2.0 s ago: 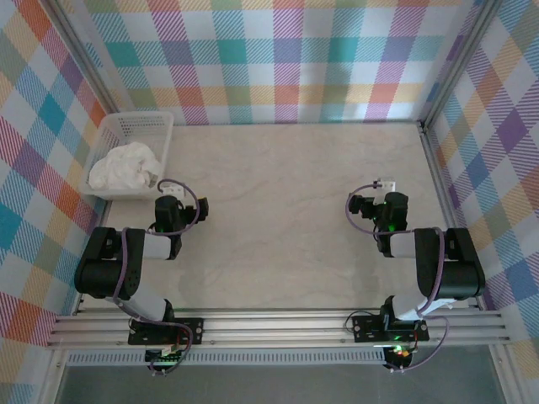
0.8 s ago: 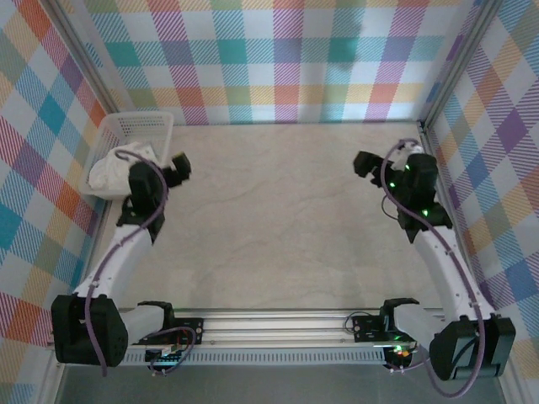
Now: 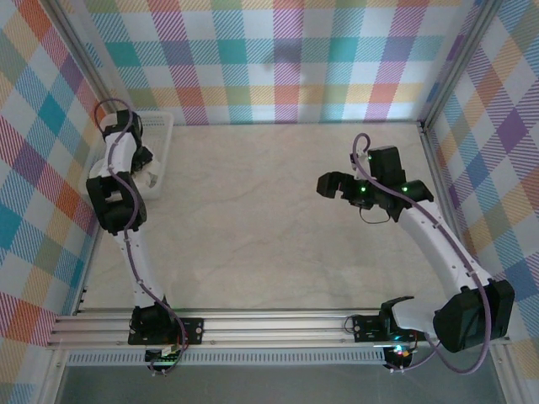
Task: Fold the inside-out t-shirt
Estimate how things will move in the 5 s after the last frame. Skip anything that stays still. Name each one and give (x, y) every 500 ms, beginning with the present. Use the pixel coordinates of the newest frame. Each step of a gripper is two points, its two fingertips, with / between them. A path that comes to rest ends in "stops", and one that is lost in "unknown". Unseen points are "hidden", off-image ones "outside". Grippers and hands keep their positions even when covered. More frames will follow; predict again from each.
white t-shirt: (126, 169) (165, 166) (257, 171) (271, 196) (271, 196) (270, 182) (275, 179) (279, 209) (283, 234) (284, 228) (285, 200)
robot's left gripper: (129, 173)/(140, 165) (145, 59)/(146, 59) (205, 106)/(215, 100) (229, 184)/(243, 179) (267, 242)/(283, 244) (270, 229)/(270, 229) (211, 138)/(211, 138) (220, 186)/(224, 184) (268, 180)/(281, 182) (283, 196)/(285, 196) (231, 102)/(231, 102)
robot's right gripper: (319, 187)/(343, 194) (323, 173)/(348, 180) (329, 174)/(355, 182) (312, 202)/(337, 209) (307, 209)/(327, 213) (314, 203)/(314, 203) (365, 145)/(366, 145) (316, 166)/(319, 167) (346, 227)/(362, 234) (352, 254)/(352, 254) (401, 149)/(402, 150)

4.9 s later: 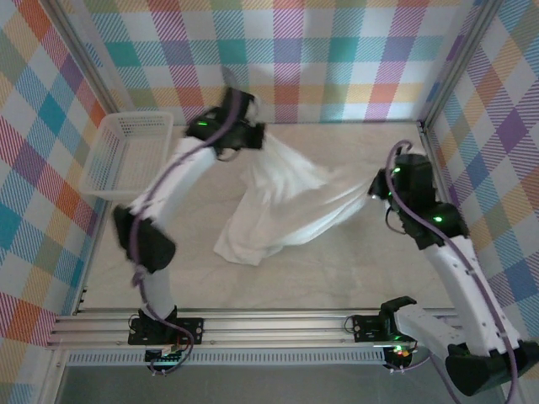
white t-shirt: (284, 200) (291, 197) (297, 193) (299, 201) (299, 207) (300, 203) (300, 199) (300, 197) stops
robot's left gripper: (259, 137)/(259, 137) (156, 77)/(156, 77) (207, 76)/(207, 76) (228, 123)/(241, 120) (276, 164)/(285, 165) (267, 204)/(268, 204) (260, 186)/(270, 183) (282, 205)/(296, 212) (282, 212)/(296, 220) (300, 239)/(314, 256) (296, 226)/(302, 230)
robot's right gripper: (384, 174)/(384, 174) (451, 110)/(452, 110) (405, 69)/(406, 69) (364, 106)/(378, 108) (349, 200)/(358, 205) (349, 219)/(349, 219) (352, 192)/(353, 193) (337, 259)/(344, 264) (332, 260)/(333, 260) (331, 238)/(331, 238) (334, 234)/(334, 234)

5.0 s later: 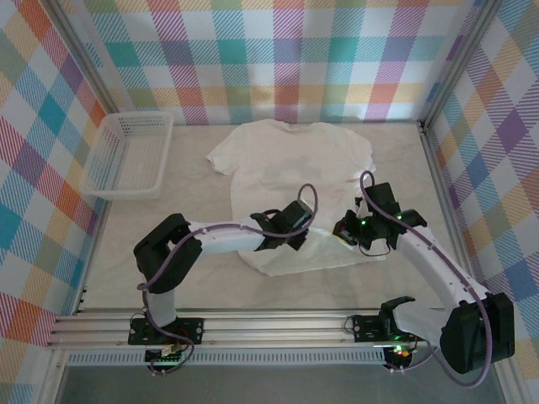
white t-shirt: (301, 194) (302, 193) (304, 189) (309, 179) (307, 168) (305, 163) (304, 169) (301, 172) (291, 181) (284, 191) (282, 194)
robot's left gripper: (295, 226)/(301, 229) (310, 215)/(310, 215) (306, 195)/(306, 196) (320, 156)/(320, 156) (321, 145)/(322, 145) (339, 109)/(340, 109) (343, 114)/(343, 114) (336, 119)/(337, 120) (240, 86)/(241, 86) (226, 192)/(231, 190) (244, 160)/(260, 157)
robot's right gripper: (334, 234)/(334, 234) (316, 225)/(326, 223) (301, 213)/(301, 213) (299, 172)/(300, 172) (280, 184)/(280, 184) (284, 164)/(284, 164) (291, 179)/(296, 179) (284, 204)/(306, 199) (292, 216)/(292, 216) (300, 148)/(300, 148) (291, 143)/(292, 143)

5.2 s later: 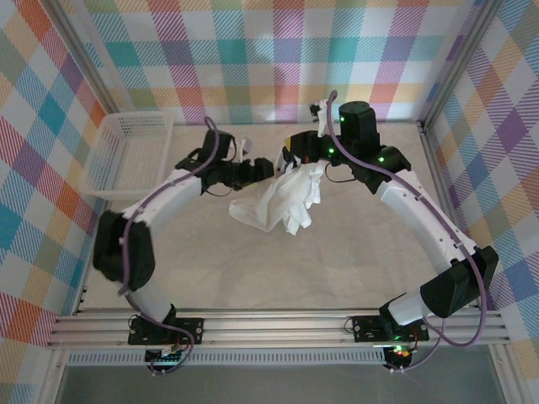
white t-shirt: (281, 195) (271, 204) (265, 214) (260, 205) (270, 209) (270, 210) (265, 205) (264, 207) (265, 206) (271, 210) (276, 223)
robot's left gripper: (257, 180)/(274, 173) (243, 174)/(243, 173) (267, 181)/(267, 180) (243, 164)/(243, 164) (223, 176)/(234, 173) (253, 175)/(261, 171) (242, 135)/(243, 135) (251, 133)/(251, 133) (275, 134)/(275, 134) (231, 138)/(247, 138) (231, 204)/(250, 202)
robot's right gripper: (288, 142)/(288, 142) (315, 216)/(315, 216) (277, 197)/(294, 187) (272, 181)/(272, 181) (271, 169)/(271, 169) (267, 173)/(267, 173) (283, 179)/(283, 179) (281, 173)/(292, 167) (246, 187)/(264, 183) (269, 185)/(269, 185) (275, 188)/(275, 188)

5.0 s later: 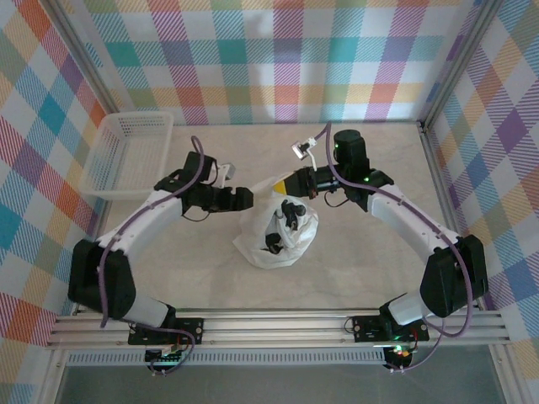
white t-shirt: (276, 223) (275, 224) (266, 210) (257, 215) (257, 216) (259, 219) (268, 216) (273, 215) (272, 217) (270, 218) (271, 222)
robot's left gripper: (231, 204)/(251, 202) (262, 188)/(262, 188) (254, 160)/(254, 160) (256, 164)/(256, 163) (244, 178)/(249, 175) (239, 188)/(252, 191) (277, 182)/(277, 182) (270, 170)/(271, 170) (272, 171)/(272, 171) (246, 174)/(254, 167) (233, 180)/(243, 178)
robot's right gripper: (275, 189)/(275, 188) (281, 183)/(281, 183) (299, 200)/(313, 198) (262, 196)/(269, 186) (271, 180)/(271, 180) (274, 174)/(274, 174) (280, 160)/(280, 160) (296, 179)/(303, 183) (281, 178)/(289, 186) (277, 161)/(277, 161) (274, 174)/(274, 174)

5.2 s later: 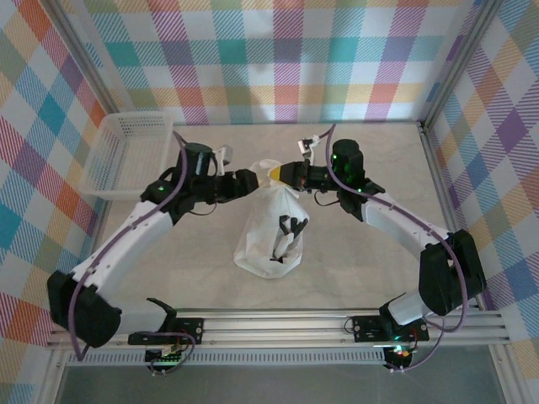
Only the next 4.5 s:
robot's left gripper: (244, 188)/(258, 183) (248, 175)/(248, 175) (249, 172)/(249, 172) (256, 173)/(257, 173) (246, 167)/(246, 167) (245, 176)/(245, 176) (246, 175)/(246, 174) (234, 172)/(238, 171) (220, 184)/(228, 178) (248, 175)/(249, 174)
robot's right gripper: (272, 175)/(272, 175) (271, 180)/(271, 180) (289, 194)/(299, 195) (266, 185)/(275, 172) (258, 206)/(260, 198) (265, 188)/(270, 182) (263, 195)/(266, 191) (259, 183)/(259, 183) (263, 179)/(263, 179) (256, 194)/(256, 194)

